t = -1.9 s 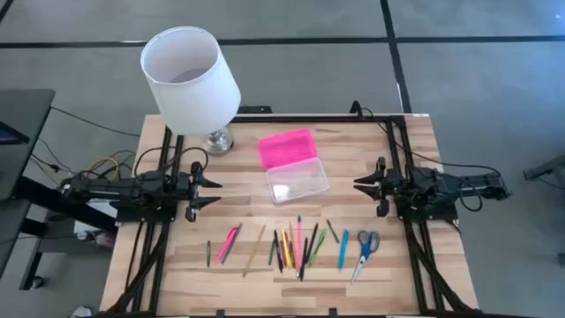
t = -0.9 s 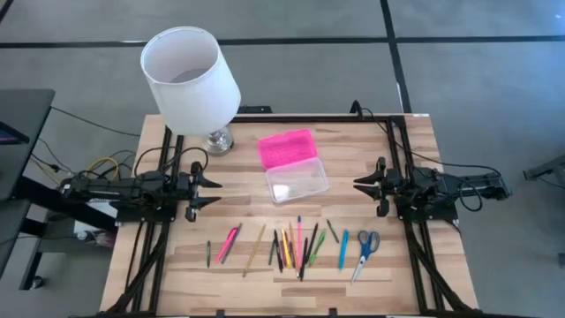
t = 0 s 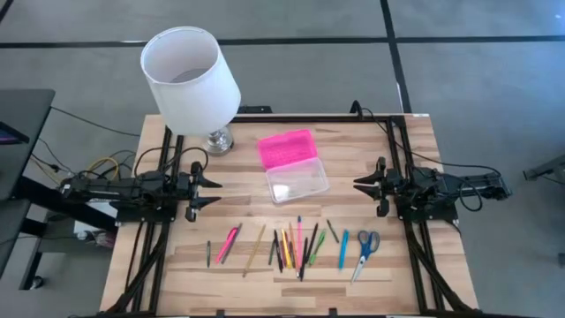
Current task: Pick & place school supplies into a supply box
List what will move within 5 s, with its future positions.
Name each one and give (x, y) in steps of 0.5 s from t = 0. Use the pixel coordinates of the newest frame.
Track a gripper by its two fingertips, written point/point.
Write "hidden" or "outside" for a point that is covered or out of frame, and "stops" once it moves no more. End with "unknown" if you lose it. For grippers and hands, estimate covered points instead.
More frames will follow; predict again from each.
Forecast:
robot's left gripper: (222, 187)/(221, 198) (220, 183)/(218, 193) (216, 166)/(214, 170) (217, 166)/(215, 169) (209, 167)/(205, 173) (199, 160)/(193, 167) (204, 161)/(198, 171) (230, 198)/(230, 204) (227, 224)/(231, 227) (212, 245)/(221, 247) (202, 246)/(211, 249)
robot's right gripper: (353, 186)/(353, 182) (353, 186)/(353, 182) (361, 172)/(360, 169) (365, 159)/(364, 157) (387, 148)/(385, 145) (390, 143)/(389, 139) (363, 141)/(363, 136) (334, 156)/(334, 152) (332, 165)/(333, 161) stops

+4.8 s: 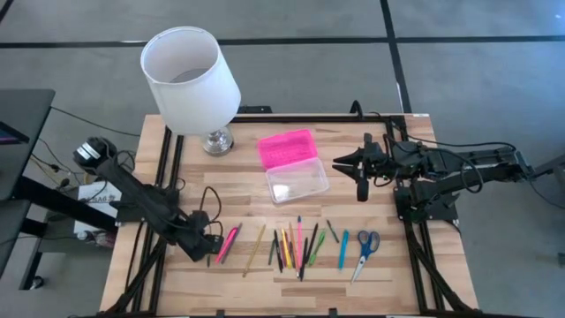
robot's left gripper: (202, 246)/(211, 249) (203, 247)/(212, 250) (203, 248)/(213, 250) (204, 251)/(214, 254) (203, 253)/(213, 255) (206, 255)/(213, 256) (209, 254)/(211, 255) (212, 240)/(213, 241) (217, 229)/(218, 230) (242, 207)/(242, 208) (272, 175)/(272, 175)

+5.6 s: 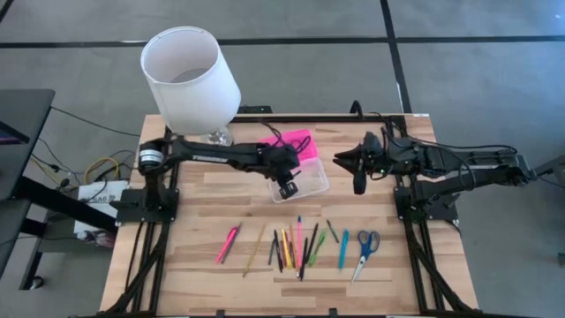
black crayon: (292, 178) (294, 183) (297, 189) (298, 193) stops
robot's left gripper: (293, 177)/(293, 177) (290, 172)/(292, 177) (283, 178)/(285, 187) (269, 177)/(269, 186) (258, 170)/(260, 179) (257, 169)/(258, 178) (256, 168)/(257, 177) (254, 169)/(255, 178) (249, 174)/(250, 183) (237, 174)/(240, 183) (227, 173)/(232, 182)
robot's right gripper: (333, 160)/(334, 157) (336, 171)/(337, 168) (334, 203)/(336, 200) (329, 218)/(332, 216) (332, 230)/(335, 228) (333, 228)/(337, 226) (331, 234)/(337, 230) (335, 229)/(339, 227) (341, 218)/(342, 217) (340, 212)/(340, 212) (330, 200)/(330, 200)

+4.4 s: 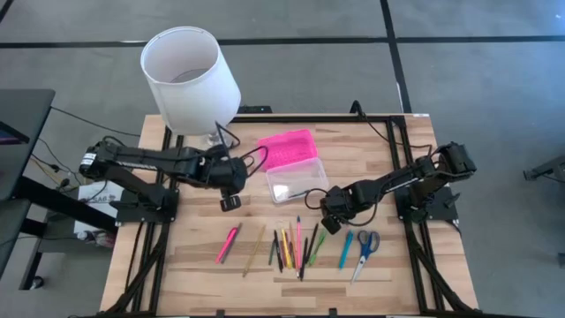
dark green crayon: hidden hidden (315, 185) (298, 177) (298, 185) (299, 191) stops
robot's left gripper: (238, 175)/(240, 184) (229, 174)/(233, 182) (226, 177)/(232, 186) (226, 184)/(232, 191) (222, 185)/(228, 192) (224, 221)/(230, 227) (220, 234)/(225, 239) (222, 240)/(226, 247) stops
robot's right gripper: (340, 213)/(341, 212) (333, 204)/(333, 204) (314, 186)/(315, 186) (301, 178)/(301, 177) (300, 178)/(301, 175) (298, 178)/(299, 173) (309, 187)/(308, 180) (317, 190)/(317, 183) stops

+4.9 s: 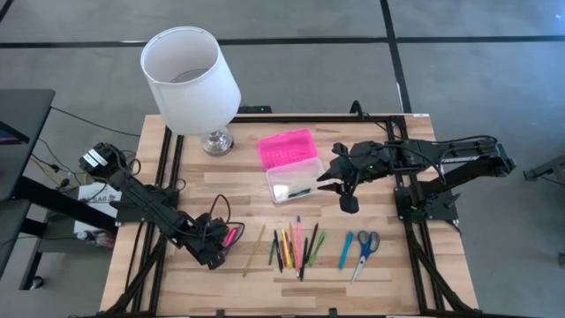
pink marker: (226, 245) (228, 245) (230, 246) (228, 244) (228, 242) (228, 241) (224, 231) (222, 226) (221, 222) (235, 214) (250, 206)
gray pen: (231, 243) (233, 244) (235, 245) (239, 246) (243, 249) stops
robot's left gripper: (224, 242)/(227, 249) (225, 241)/(227, 249) (225, 242)/(228, 249) (220, 242)/(222, 245) (221, 241)/(223, 243) (223, 239)/(224, 240) (217, 226)/(219, 228) (211, 222)/(213, 224) (214, 225)/(215, 227) (219, 222)/(219, 223) (244, 211)/(244, 212)

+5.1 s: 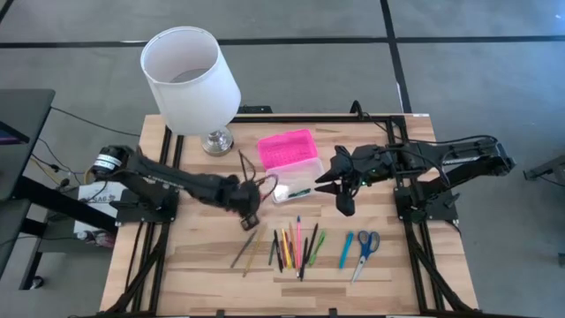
pink marker: (252, 204) (279, 192) (298, 179) (289, 176) stops
robot's left gripper: (253, 203)/(254, 205) (291, 184)/(291, 186) (299, 179)/(299, 180) (289, 171)/(292, 177) (287, 172)/(288, 181) (267, 165)/(267, 175) (253, 167)/(254, 178) stops
robot's right gripper: (316, 190)/(316, 184) (327, 202)/(327, 196) (338, 204)/(339, 198) (339, 203)/(341, 197) (336, 213)/(340, 208) (341, 236)/(347, 235) (339, 254)/(345, 254) (341, 257)/(346, 258) (347, 250)/(353, 251) (344, 251)/(349, 252) (341, 246)/(344, 245)

